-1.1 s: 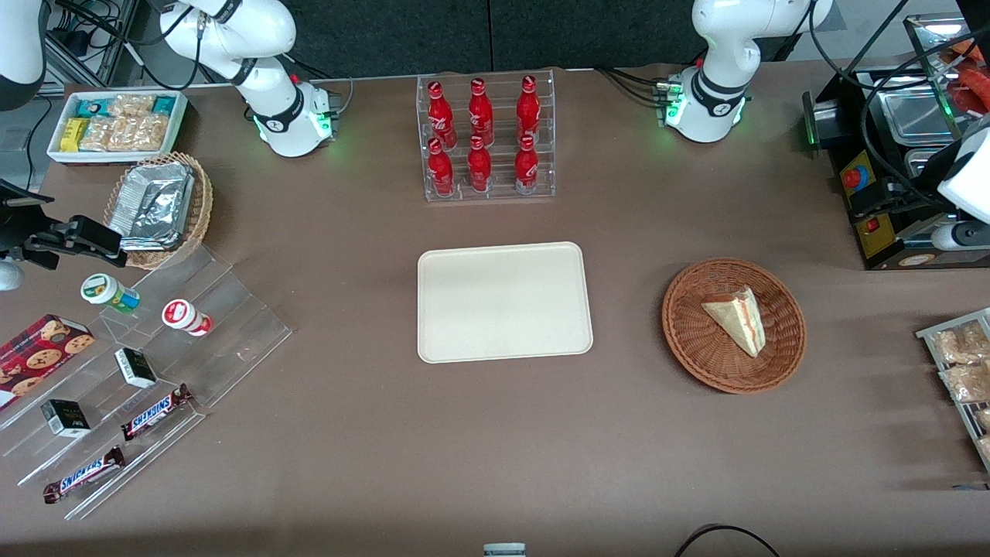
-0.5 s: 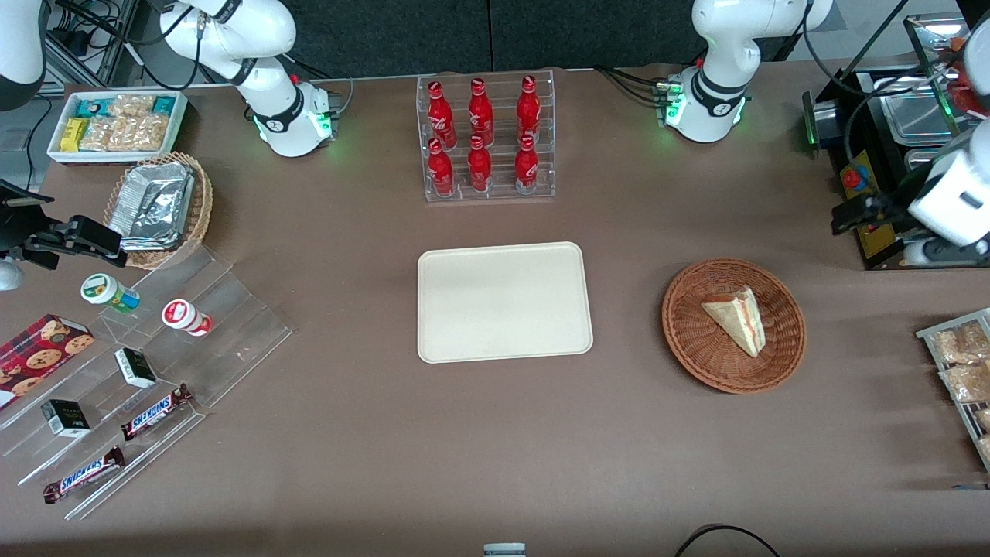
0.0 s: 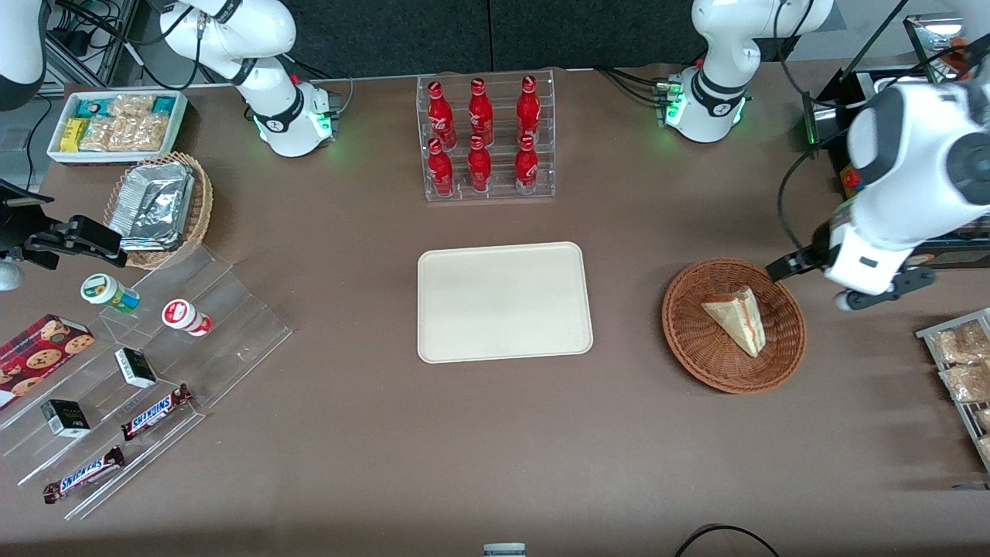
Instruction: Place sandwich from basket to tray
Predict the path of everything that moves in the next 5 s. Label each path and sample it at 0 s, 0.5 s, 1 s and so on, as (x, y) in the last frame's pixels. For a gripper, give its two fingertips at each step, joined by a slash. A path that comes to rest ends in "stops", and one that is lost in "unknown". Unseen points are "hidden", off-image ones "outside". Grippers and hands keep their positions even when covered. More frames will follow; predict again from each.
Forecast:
triangular sandwich: (738, 319) (738, 319) (738, 319) (738, 319) (739, 317) (739, 313) (728, 304) (644, 298) (582, 297) (535, 298) (527, 300)
gripper: (773, 278)/(820, 260) (735, 310)/(771, 282) (729, 313)/(762, 288) (728, 320)/(759, 296) (738, 318)/(757, 304) (744, 310)/(753, 303) (735, 295)/(742, 293) (645, 278)/(653, 277) (564, 279)/(571, 278) (536, 285)/(542, 285) (523, 291)/(529, 291)

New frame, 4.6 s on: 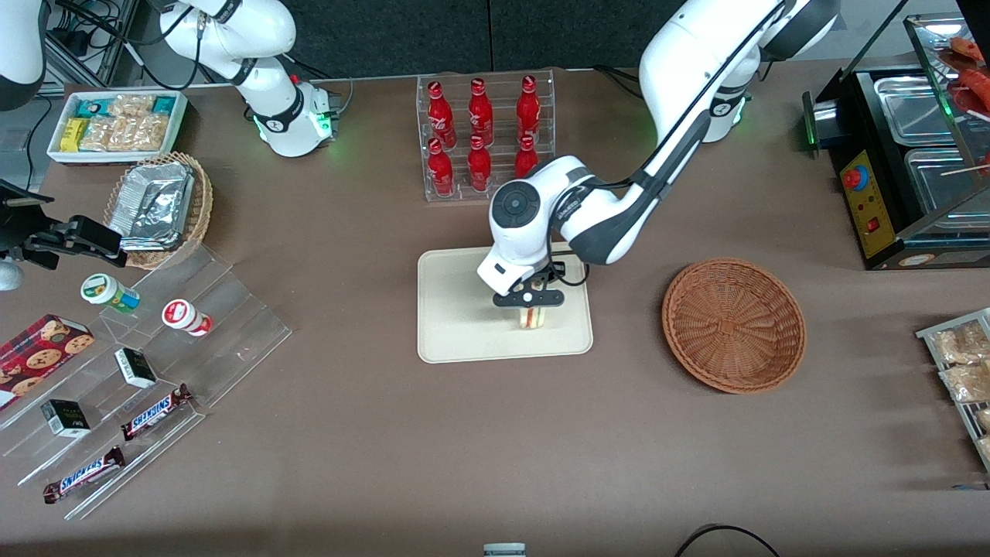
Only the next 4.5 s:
gripper: (530, 286)/(537, 285) (523, 293)/(529, 293) (516, 294)/(529, 294) (503, 294)/(542, 292) (502, 299)/(543, 296) (527, 306)/(573, 296) (599, 327)/(646, 314) (667, 326)/(717, 313) (740, 266)/(797, 260) (793, 199)/(856, 191)

